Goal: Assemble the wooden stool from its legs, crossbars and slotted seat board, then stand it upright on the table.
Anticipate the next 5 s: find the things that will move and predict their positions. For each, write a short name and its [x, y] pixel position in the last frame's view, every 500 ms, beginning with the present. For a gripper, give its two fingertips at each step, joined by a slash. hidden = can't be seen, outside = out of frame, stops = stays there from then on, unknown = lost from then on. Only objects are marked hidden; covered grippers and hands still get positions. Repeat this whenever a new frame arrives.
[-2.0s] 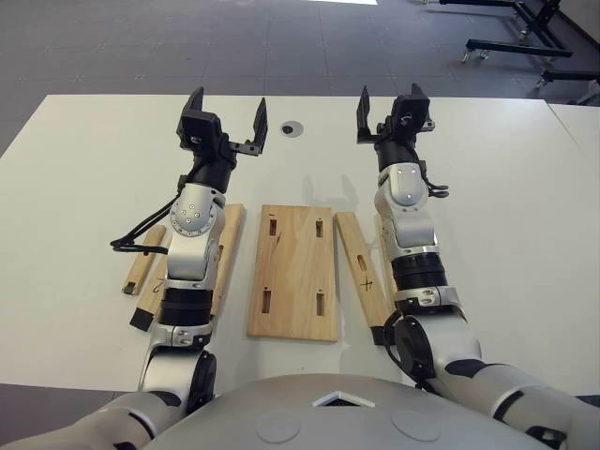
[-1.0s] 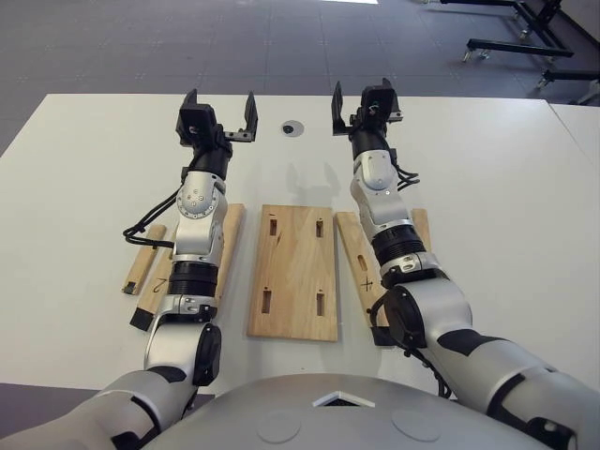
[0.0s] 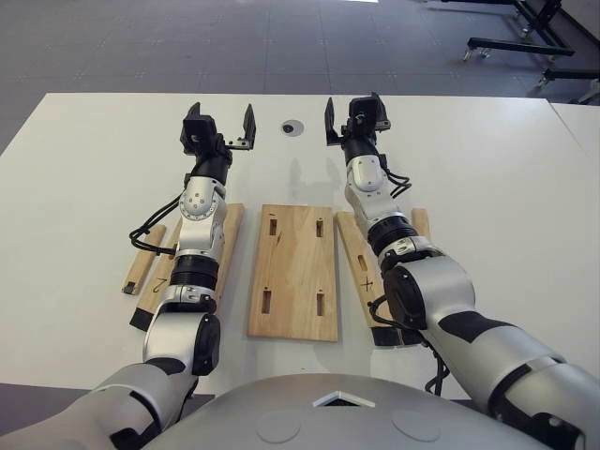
short wooden crossbar: [421, 241] [421, 241] [421, 241] [421, 241] [424, 239] [388, 210] [286, 143] [242, 127] [240, 137] [239, 140] [239, 143]
left gripper: [198, 103]/[250, 104] [185, 121]/[241, 123] [175, 147]/[232, 145] [176, 150]/[232, 148] [177, 151]/[232, 149] [191, 139]/[236, 135] [225, 110]/[246, 103] [236, 102]/[247, 94] [235, 108]/[244, 100] [235, 114]/[244, 107] [235, 119]/[244, 113]
right gripper: [330, 98]/[373, 93] [401, 157]/[446, 157] [408, 227]/[456, 223] [405, 243]/[449, 236] [415, 241]/[441, 238] [382, 212]/[401, 206] [283, 151]/[297, 139] [239, 137]/[252, 122] [237, 146]/[249, 130] [237, 149]/[248, 134] [236, 153]/[247, 137]

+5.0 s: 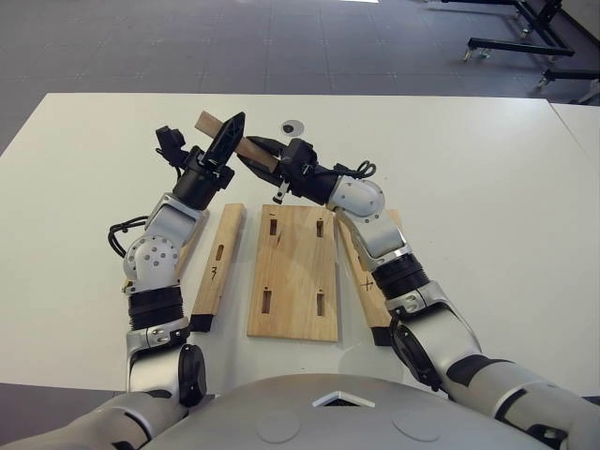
short wooden crossbar: [239, 143] [242, 154] [214, 166] [157, 190] [151, 209] [156, 225] [155, 234] [159, 231] stops
left gripper: [235, 119]/[244, 113] [236, 130]/[245, 126] [211, 143]/[218, 138] [158, 163]/[169, 164] [153, 183]/[163, 184] [157, 200]/[167, 201] [153, 201]/[165, 203] [140, 155]/[159, 159] [128, 109]/[154, 115] [144, 107]/[172, 113] [174, 143]/[196, 149]
right gripper: [236, 153]/[247, 137] [244, 172]/[262, 139] [319, 105]/[348, 87] [363, 98]/[399, 97] [375, 102]/[413, 103] [373, 103]/[410, 104] [371, 104]/[409, 104] stops

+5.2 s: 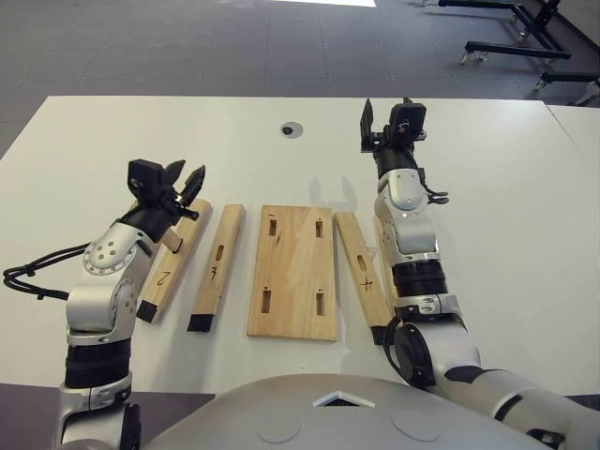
short wooden crossbar: [161, 229] [152, 229] [156, 227] [156, 227] [161, 227] [169, 223] [150, 141] [189, 113] [220, 115] [230, 122] [255, 139]
wooden leg marked 2: [174, 260] [171, 262] [173, 260] [173, 260] [175, 260] [182, 255] [197, 168] [252, 138] [284, 142] [291, 150] [314, 154]
left gripper: [184, 160]/[203, 166] [99, 80]/[131, 85] [54, 198]/[93, 207] [129, 254]/[160, 267] [153, 266]/[181, 278] [164, 264]/[189, 272] [180, 191]/[205, 192] [228, 177]/[247, 181] [254, 184]/[273, 191] [260, 188]/[279, 197] [238, 186]/[253, 192]
right gripper: [367, 98]/[406, 98] [362, 95]/[400, 92] [366, 104]/[404, 102] [364, 113]/[402, 110] [366, 115]/[403, 113] [362, 116]/[399, 114] [301, 119]/[329, 108] [294, 118]/[308, 117] [293, 116]/[302, 122] [289, 114]/[297, 121] [305, 133]/[312, 127]

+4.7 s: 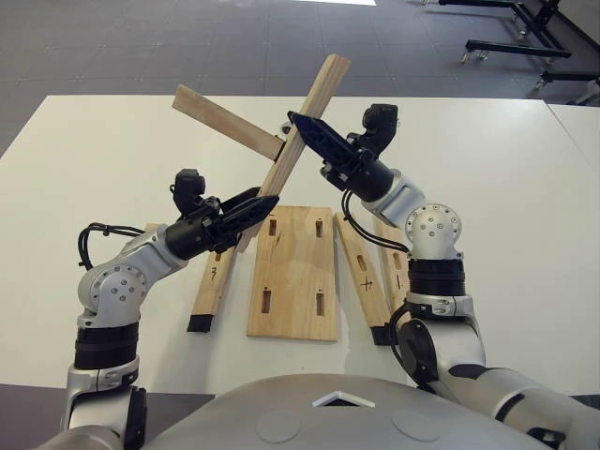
short wooden crossbar: [229, 123] [272, 150] [286, 175] [284, 196] [290, 190] stops
wooden leg marked 2: [292, 150] [328, 157] [340, 172] [338, 191] [342, 188] stops
slotted wooden seat board: [294, 272] [294, 272] [294, 274] [292, 280] [288, 284] stops
left gripper: [261, 188]/[279, 198] [222, 184]/[235, 188] [197, 172]/[205, 171] [184, 159]/[191, 154] [189, 158]/[195, 154] [192, 161]/[198, 157] [196, 165]/[201, 161] [188, 169]/[196, 165] [155, 167]/[175, 163] [126, 194]/[155, 191] [125, 254]/[157, 250]
right gripper: [289, 112]/[297, 120] [316, 147]/[323, 132] [324, 176]/[328, 151] [325, 199]/[325, 172] [331, 183]/[335, 154] [361, 143]/[366, 88] [361, 158]/[359, 92] [400, 87]/[407, 23] [396, 79]/[429, 58] [395, 76]/[446, 78] [395, 78]/[449, 78]

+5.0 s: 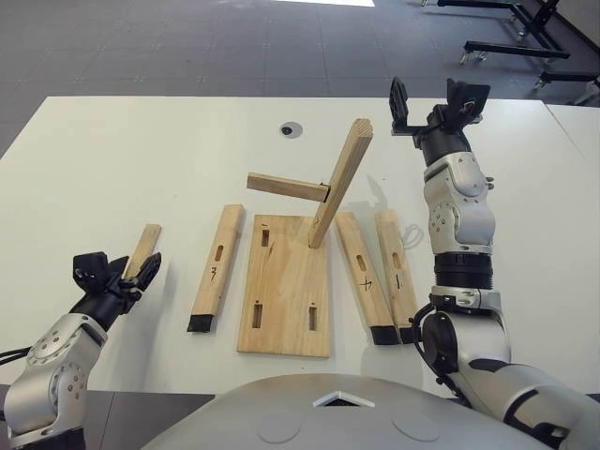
wooden leg marked 1: [398, 276] [398, 276] [398, 276] [398, 276] [398, 276] [398, 276] [398, 276] [407, 229] [364, 170] [294, 115] [254, 93]
left gripper: [127, 257]/[159, 253] [135, 256]/[159, 254] [118, 238]/[145, 237] [95, 156]/[131, 154] [93, 153]/[133, 150] [92, 163]/[133, 161] [89, 169]/[130, 167] [83, 166]/[122, 161] [123, 146]/[152, 149] [188, 119]/[201, 136] [230, 110]/[236, 135]
right gripper: [395, 78]/[448, 79] [386, 78]/[438, 79] [386, 78]/[437, 78] [370, 128]/[417, 120] [369, 199]/[414, 188] [372, 255]/[412, 244] [377, 277]/[410, 267] [391, 236]/[420, 228] [356, 192]/[380, 175] [294, 157]/[312, 124] [262, 148]/[276, 107]

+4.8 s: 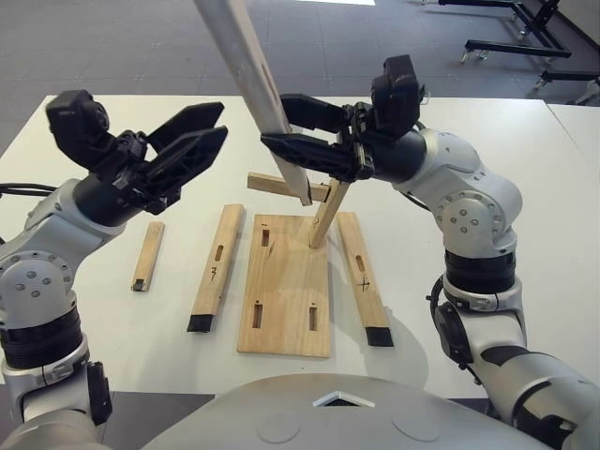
wooden leg marked 1: [257, 86] [250, 100] [243, 114] [236, 128] [232, 145] [210, 145] [192, 156] [182, 158] [186, 149] [205, 171] [220, 178]
left gripper: [222, 105]/[227, 129] [240, 115]/[246, 142] [257, 126]/[265, 155] [271, 135]/[280, 164] [272, 138]/[279, 161] [250, 134]/[258, 155] [226, 144]/[236, 163] [205, 146]/[220, 165] [210, 136]/[223, 156] [235, 159]/[239, 182] [247, 167]/[251, 190]
right gripper: [262, 139]/[277, 98] [262, 159]/[276, 119] [263, 178]/[275, 140] [263, 196]/[273, 159] [259, 203]/[268, 169] [276, 200]/[280, 156] [301, 164]/[300, 109] [326, 88]/[330, 33] [331, 55]/[340, 10] [322, 64]/[330, 18] [317, 74]/[324, 26]

